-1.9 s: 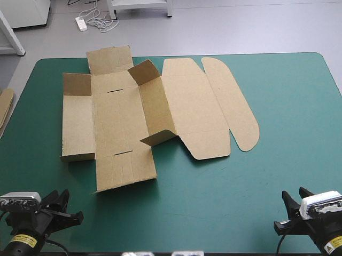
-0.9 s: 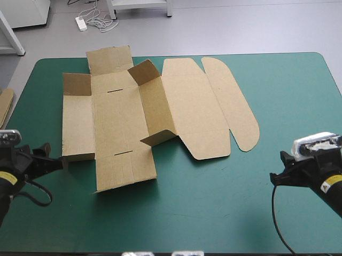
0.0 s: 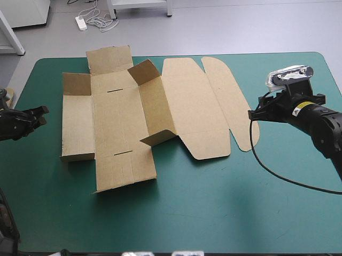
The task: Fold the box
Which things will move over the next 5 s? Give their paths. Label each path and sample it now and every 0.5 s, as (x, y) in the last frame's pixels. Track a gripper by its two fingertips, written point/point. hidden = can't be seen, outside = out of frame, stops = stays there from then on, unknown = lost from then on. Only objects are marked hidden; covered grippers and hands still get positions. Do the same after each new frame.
brown cardboard box: (155, 115) (155, 115) (155, 115) (156, 115) (163, 119) (182, 133) (177, 147) (170, 162) (171, 153) (176, 152) (181, 157)
left gripper: (48, 109)/(45, 121) (62, 117)/(60, 126) (76, 124)/(74, 130) (83, 129)/(82, 133) (87, 126)/(87, 130) (104, 119)/(103, 124) (123, 103)/(123, 108) (142, 86)/(142, 92) (153, 76)/(154, 82) (159, 80)/(159, 85) (163, 89)/(164, 94)
right gripper: (260, 98)/(273, 98) (259, 98)/(272, 97) (258, 97)/(271, 96) (258, 97)/(271, 96) (260, 96)/(272, 96) (266, 96)/(277, 95) (272, 93)/(282, 93) (277, 90)/(288, 90) (298, 70)/(307, 69) (287, 63)/(294, 62) (262, 64)/(268, 62)

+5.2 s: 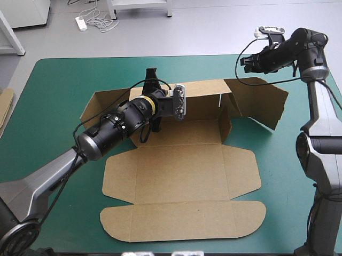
brown cardboard box: (184, 159) (184, 159) (183, 159) (179, 160) (177, 161) (176, 161) (176, 162) (176, 161) (177, 161) (179, 161) (181, 161)
right gripper: (251, 65)/(255, 62) (254, 74)/(258, 71) (249, 80)/(252, 78) (245, 86)/(248, 84) (242, 92)/(244, 90) (235, 112)/(235, 109) (229, 119)/(229, 115) (228, 119)/(228, 116) (227, 114)/(229, 111) (226, 110)/(230, 107) (224, 105)/(232, 103)

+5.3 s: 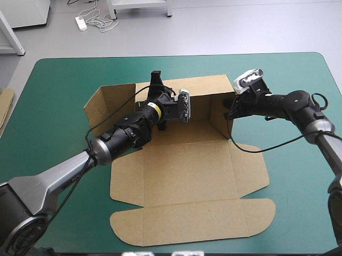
brown cardboard box: (183, 162) (184, 162) (184, 169) (190, 173) (190, 173) (192, 169) (204, 163) (208, 162) (210, 163) (208, 160) (204, 153)
left gripper: (171, 92)/(172, 97) (172, 89)/(172, 101) (185, 86)/(183, 108) (193, 86)/(195, 106) (174, 62)/(181, 77) (61, 45)/(77, 47) (25, 59)/(37, 58) (31, 67)/(39, 66) (42, 70)/(47, 70) (47, 73)/(52, 73) (50, 75)/(55, 75)
right gripper: (223, 102)/(233, 100) (224, 100)/(233, 99) (220, 103)/(230, 101) (218, 105)/(228, 103) (218, 105)/(229, 103) (222, 103)/(231, 102) (233, 95)/(242, 93) (234, 92)/(243, 91) (231, 91)/(241, 90) (235, 82)/(245, 80) (237, 90)/(248, 89)

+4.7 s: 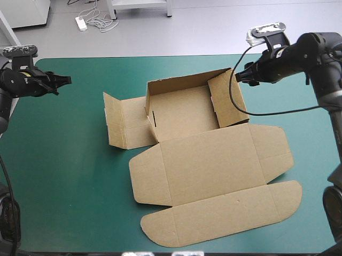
brown cardboard box: (206, 158) (204, 153) (204, 153) (204, 154) (205, 155) (216, 124) (220, 104) (217, 103) (219, 107) (223, 108) (226, 109)
left gripper: (48, 74)/(53, 74) (51, 76)/(55, 76) (52, 78)/(56, 78) (53, 80)/(57, 80) (54, 81)/(58, 81) (60, 81)/(62, 82) (89, 81)/(90, 85) (121, 82)/(121, 86) (143, 75)/(143, 79) (153, 65)/(153, 70) (158, 56)/(158, 60)
right gripper: (239, 76)/(249, 73) (231, 88)/(243, 87) (225, 90)/(236, 88) (225, 94)/(235, 91) (227, 96)/(235, 94) (252, 66)/(260, 65) (269, 45)/(278, 44) (269, 44)/(278, 43) (265, 49)/(273, 48) (264, 51)/(271, 50) (264, 52)/(271, 51)

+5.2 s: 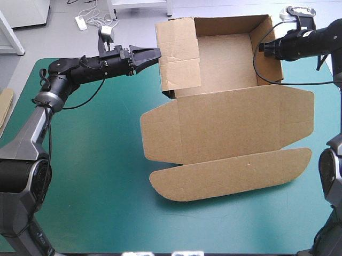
brown cardboard box: (227, 109) (217, 113) (206, 118) (199, 124) (201, 130) (205, 136) (199, 142) (194, 149) (191, 150) stops
left gripper: (161, 51)/(161, 56) (157, 58)/(157, 63) (153, 65)/(153, 70) (150, 73)/(151, 76) (151, 81)/(155, 83) (143, 87)/(151, 89) (140, 93)/(147, 94) (139, 99)/(145, 99) (139, 102)/(145, 102) (138, 94)/(146, 95) (137, 83)/(148, 84)
right gripper: (264, 52)/(271, 51) (252, 57)/(259, 56) (240, 62)/(247, 60) (231, 67)/(238, 66) (230, 73)/(237, 72) (231, 78)/(238, 77) (227, 85)/(233, 84) (223, 96)/(229, 95) (221, 100)/(227, 98) (220, 93)/(229, 91) (219, 82)/(233, 80)

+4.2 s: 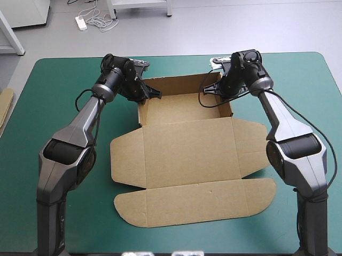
brown cardboard box: (191, 150) (191, 150) (191, 150) (191, 150) (191, 150) (191, 150) (191, 150) (203, 150) (233, 151) (262, 151) (279, 150)
left gripper: (139, 102)/(145, 102) (138, 91)/(147, 91) (135, 79)/(148, 80) (82, 62)/(106, 68) (52, 151)/(75, 157) (48, 176)/(68, 183) (47, 183)/(68, 190) stops
right gripper: (220, 100)/(227, 99) (219, 89)/(231, 87) (219, 78)/(235, 76) (258, 78)/(277, 76) (253, 104)/(268, 103) (226, 88)/(240, 87) (219, 99)/(231, 96) (234, 109)/(242, 108) (269, 110)/(276, 110) (303, 112)/(310, 111) (323, 113)/(330, 113)

